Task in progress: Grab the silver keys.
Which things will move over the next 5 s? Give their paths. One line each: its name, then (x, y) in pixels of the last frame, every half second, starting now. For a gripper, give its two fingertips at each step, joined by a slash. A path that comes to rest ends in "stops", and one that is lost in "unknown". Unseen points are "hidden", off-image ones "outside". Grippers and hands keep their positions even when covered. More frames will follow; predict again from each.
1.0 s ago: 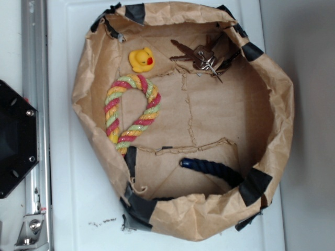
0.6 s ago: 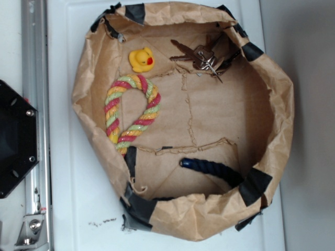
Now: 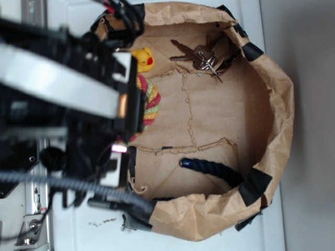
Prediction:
robot's right gripper: (122, 92)/(118, 165) (148, 73)/(146, 137) (149, 73)/(147, 137) (175, 80)/(158, 131) (205, 67)/(190, 115) (215, 68)/(197, 115) (222, 66)/(203, 112) (218, 57)/(201, 100) (216, 55)/(200, 98) (215, 60)/(203, 92) (212, 71)/(207, 85)

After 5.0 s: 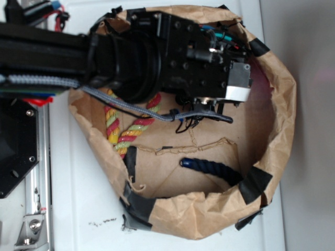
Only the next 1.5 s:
robot's right gripper: (212, 71)/(207, 85) (212, 76)/(208, 87) (194, 89)/(190, 103) (146, 129)/(140, 146)

